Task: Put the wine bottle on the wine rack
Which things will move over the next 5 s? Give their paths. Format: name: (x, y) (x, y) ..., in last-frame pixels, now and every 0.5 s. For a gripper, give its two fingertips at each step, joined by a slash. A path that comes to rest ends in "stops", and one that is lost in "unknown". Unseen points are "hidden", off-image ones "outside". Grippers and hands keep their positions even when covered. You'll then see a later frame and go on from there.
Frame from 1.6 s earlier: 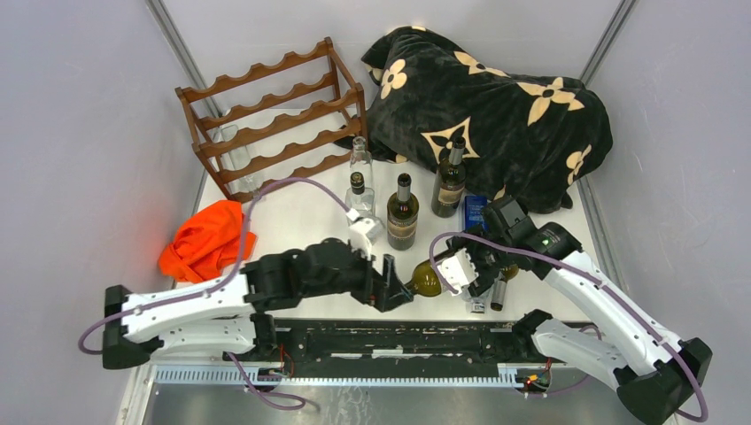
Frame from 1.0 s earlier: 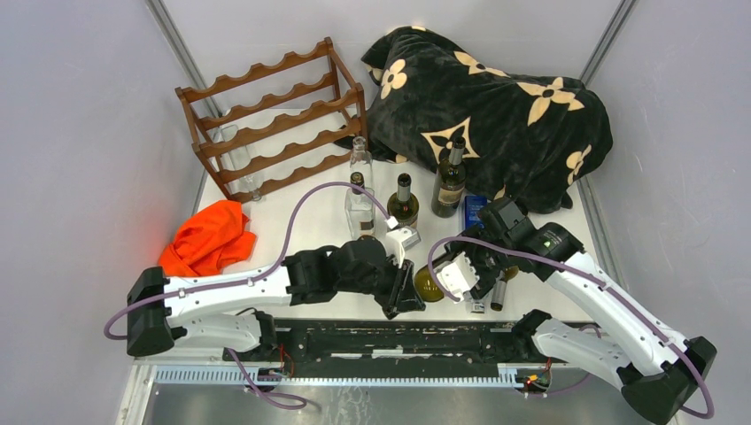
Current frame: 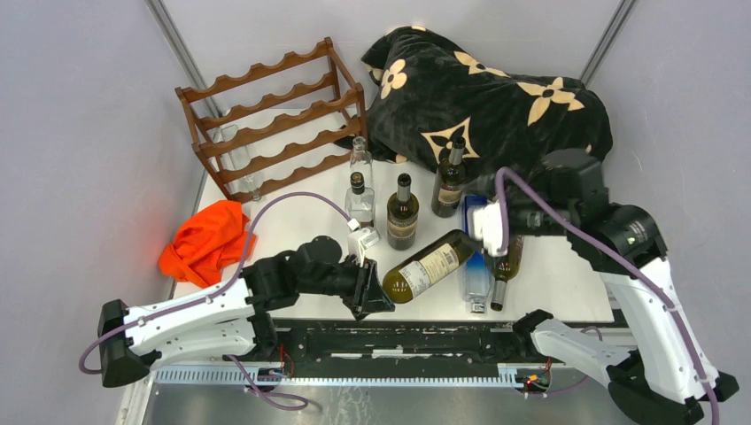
green wine bottle with cream label: (427, 268) (400, 206) (372, 144) (314, 152) (303, 198) (296, 200) (292, 200) (291, 197) (289, 194) (286, 191) (284, 187)
robot's left gripper: (388, 302)/(394, 306) (390, 231)/(396, 235) (357, 189)/(365, 190) (301, 200)/(311, 199) (294, 245)/(304, 244) (294, 242)/(304, 240) (294, 238)/(303, 236) (296, 236)/(305, 234) (292, 228)/(302, 225) (290, 227)/(299, 225) (292, 221)/(300, 219)
robot's right gripper: (461, 235)/(458, 186) (510, 117)/(547, 85) (516, 172)/(522, 168) (493, 207)/(499, 201) stops

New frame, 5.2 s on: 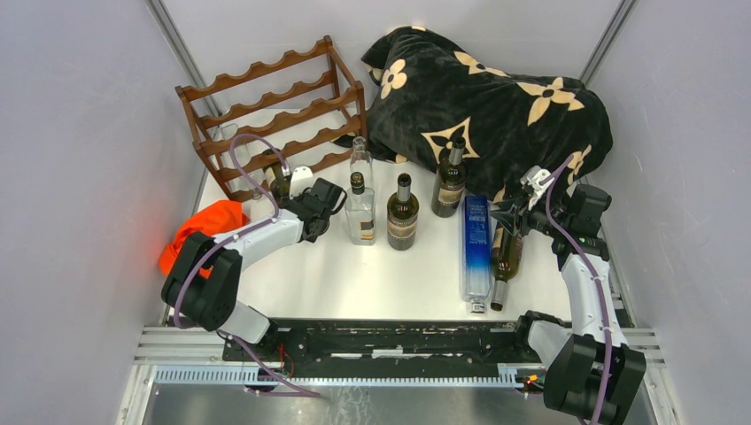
green wine bottle with cream label: (283, 184) (278, 174) (278, 167) (278, 167) (278, 167) (278, 167) (278, 167) (278, 163) (278, 161) (276, 156) (274, 152)
robot's left gripper: (289, 219)/(298, 216) (286, 207)/(295, 205) (282, 191)/(298, 187) (282, 192)/(304, 186) (287, 202)/(307, 197) (292, 205)/(307, 202) (291, 204)/(300, 202) (290, 201)/(298, 199) (287, 194)/(295, 193) stops

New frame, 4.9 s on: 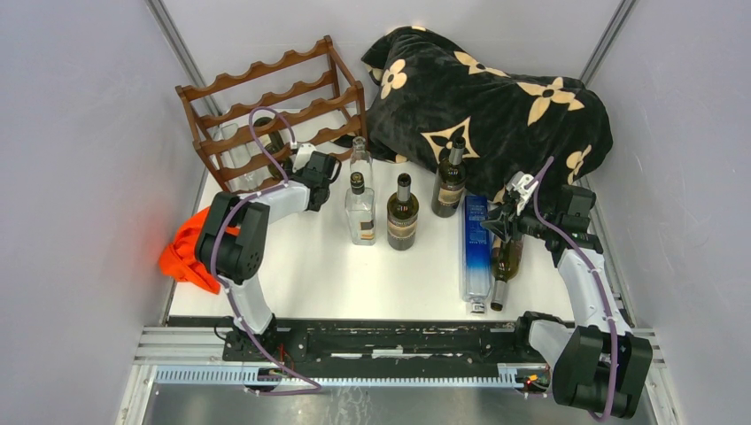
robot's left gripper: (286, 195)/(294, 195) (283, 196)/(291, 195) (281, 187)/(290, 187) (277, 187)/(297, 186) (284, 193)/(303, 191) (297, 177)/(316, 176) (304, 173)/(330, 176) (310, 186)/(332, 192) (320, 204)/(338, 211) (316, 216)/(334, 223) (309, 223)/(327, 232)
robot's right gripper: (481, 222)/(487, 213) (480, 222)/(486, 213) (480, 222)/(486, 213) (480, 222)/(486, 213) (480, 222)/(486, 213) (479, 222)/(485, 213) (478, 223)/(485, 213) (474, 226)/(482, 212) (465, 245)/(474, 211) (435, 239)/(431, 200) (404, 227)/(403, 191)

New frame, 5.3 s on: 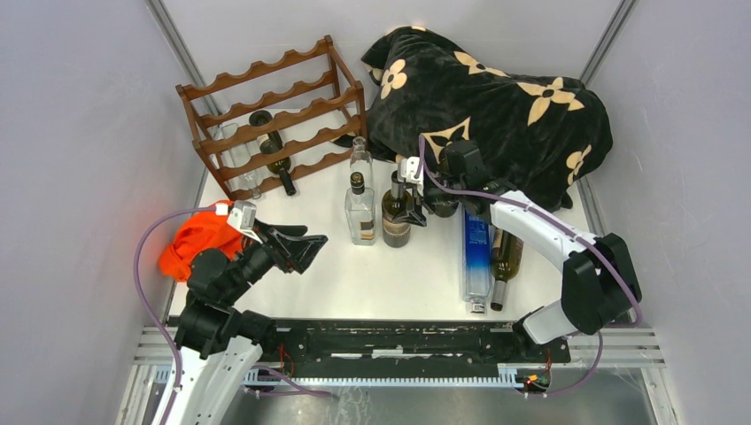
dark wine bottle with brown label: (397, 212) (400, 178) (406, 156) stops
slim clear glass bottle: (361, 171) (361, 171) (361, 171) (361, 171) (361, 171) (361, 171) (361, 171) (380, 174) (410, 195) (435, 202) (426, 200)
robot's right gripper: (395, 217)/(396, 188) (392, 179)/(403, 153) (394, 151)/(415, 125) (394, 139)/(415, 109) (389, 173)/(397, 134) (358, 165)/(371, 135) (350, 155)/(356, 141) (369, 151)/(374, 141) (404, 176)/(409, 166) (434, 184)/(439, 174) (418, 178)/(422, 168)

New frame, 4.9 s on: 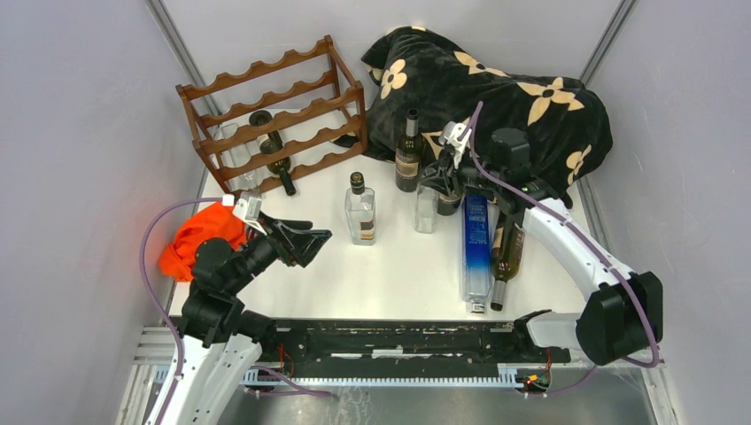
slim clear glass bottle: (427, 202) (417, 189) stops
robot's left gripper: (313, 222)/(330, 230) (315, 222)/(332, 230) (319, 219)/(336, 227) (314, 215)/(335, 223) (317, 215)/(337, 223) (318, 213)/(338, 222) (351, 225)/(372, 238) (351, 215)/(382, 228) (355, 212)/(389, 222) (343, 185)/(371, 188) (360, 185)/(371, 187)
robot's right gripper: (421, 179)/(426, 169) (412, 168)/(418, 156) (415, 175)/(429, 141) (445, 204)/(457, 165) (449, 258)/(455, 223) stops

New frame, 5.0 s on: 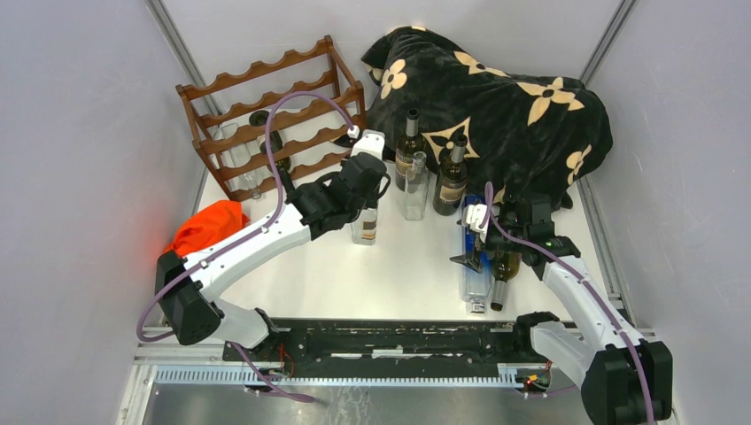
square clear bottle with black cap: (364, 211) (346, 221) hidden (341, 248) (335, 256) (347, 250) (376, 227) (364, 215) (344, 198) (336, 184) (330, 181)
robot's left gripper: (360, 185)/(372, 187) (348, 194)/(358, 201) (368, 230)/(373, 241) (375, 248)/(377, 260) (374, 267)/(374, 279) (382, 245)/(381, 257) (368, 228)/(367, 239) (356, 214)/(356, 225) (337, 195)/(340, 206) (333, 183)/(335, 193) (324, 176)/(327, 186)

